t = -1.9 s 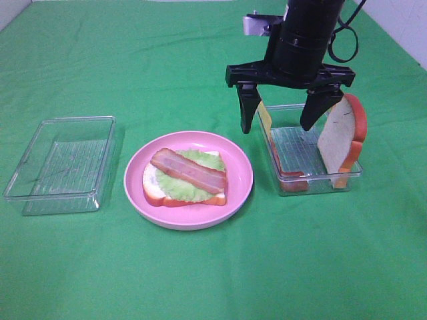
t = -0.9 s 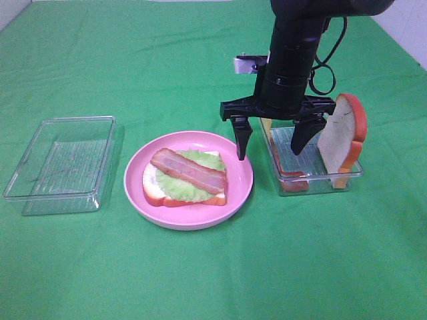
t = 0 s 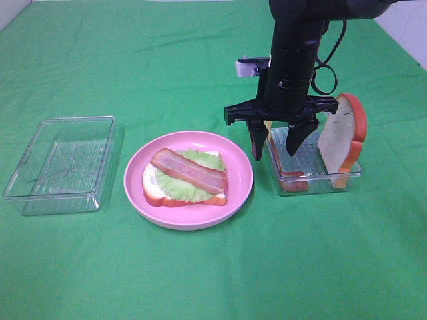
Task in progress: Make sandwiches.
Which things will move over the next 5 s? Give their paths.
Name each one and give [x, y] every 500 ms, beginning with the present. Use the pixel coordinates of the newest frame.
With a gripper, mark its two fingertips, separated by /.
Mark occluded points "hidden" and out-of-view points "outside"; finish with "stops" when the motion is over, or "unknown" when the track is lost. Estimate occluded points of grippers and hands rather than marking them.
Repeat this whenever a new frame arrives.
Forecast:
bacon strip: [283, 167] [283, 167] [283, 167] [282, 164] [272, 145] [206, 101] [132, 93] [124, 134] [131, 154] [147, 163] [163, 165]
black robot gripper: [258, 161]/[290, 155] [259, 164]/[289, 159] [266, 162]/[283, 159] [272, 155]/[281, 153] [270, 131]/[275, 130] [210, 78]/[215, 79] [131, 66]/[135, 70] [128, 112]/[132, 116] [134, 135]/[137, 138] [144, 145]/[148, 149] [174, 158]/[178, 160]

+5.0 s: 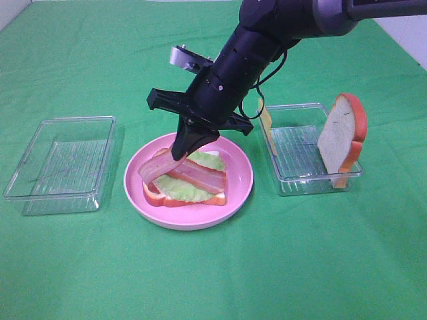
bacon strip: [163, 165] [173, 164] [183, 171] [187, 172] stops
black robot gripper: [174, 158]/[178, 160] [195, 158]/[199, 159] [203, 159]/[207, 159] [198, 145]/[228, 144] [205, 120]/[256, 118] [234, 86]/[291, 85] [241, 99]/[293, 100] [244, 119]/[293, 121] [244, 118]/[290, 121] [247, 119]/[286, 121] [254, 120]/[280, 122]

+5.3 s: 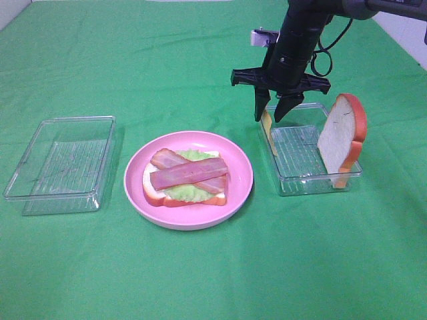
yellow cheese slice: [268, 126] [270, 118] [273, 110] [246, 82] [195, 96] [170, 114] [154, 139] [161, 156] [170, 165] [177, 168] [180, 171]
black robot gripper: [258, 121]/[277, 122] [265, 111]/[276, 111] [272, 100]/[275, 99] [242, 69]/[246, 70] [190, 84]/[194, 87] [166, 102]/[169, 106] [151, 126]/[154, 130] [161, 143]/[164, 146] [173, 150]/[184, 153] [177, 133]/[212, 139] [192, 88]/[249, 96]

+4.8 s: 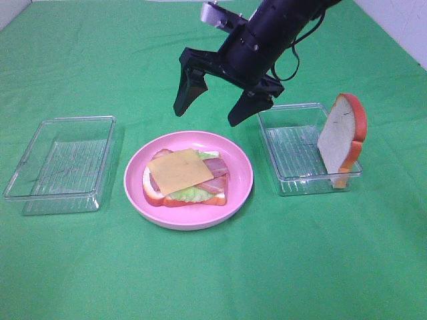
white bread slice: [342, 139] [342, 139] [342, 139] [342, 139] [342, 139] [342, 139] [341, 139] [337, 139] [316, 117] [291, 90] [224, 113]
black robot gripper: [178, 115]/[232, 125] [213, 46]/[275, 53] [287, 45]/[352, 56] [319, 82]/[386, 86] [321, 108]/[385, 109] [317, 130]/[377, 130] [335, 131]/[360, 130] [334, 131]/[353, 129] [316, 107]/[336, 109] [295, 78]/[316, 83] [231, 101]/[249, 109]

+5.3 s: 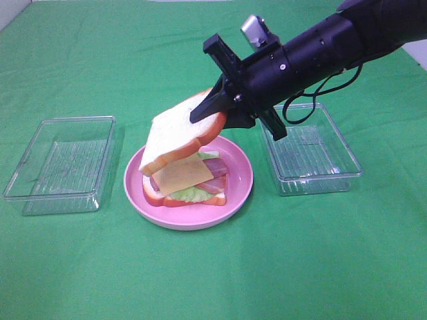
white bread slice: [183, 132] [182, 141] [181, 150] [180, 159] [188, 167] stops
black robot gripper: [191, 121]/[207, 129] [186, 129]/[207, 139] [181, 137]/[207, 149] [178, 144]/[211, 157] [224, 134]/[270, 140] [302, 96]/[355, 97] [380, 110]/[410, 113] [424, 150]/[426, 153] outside outside outside

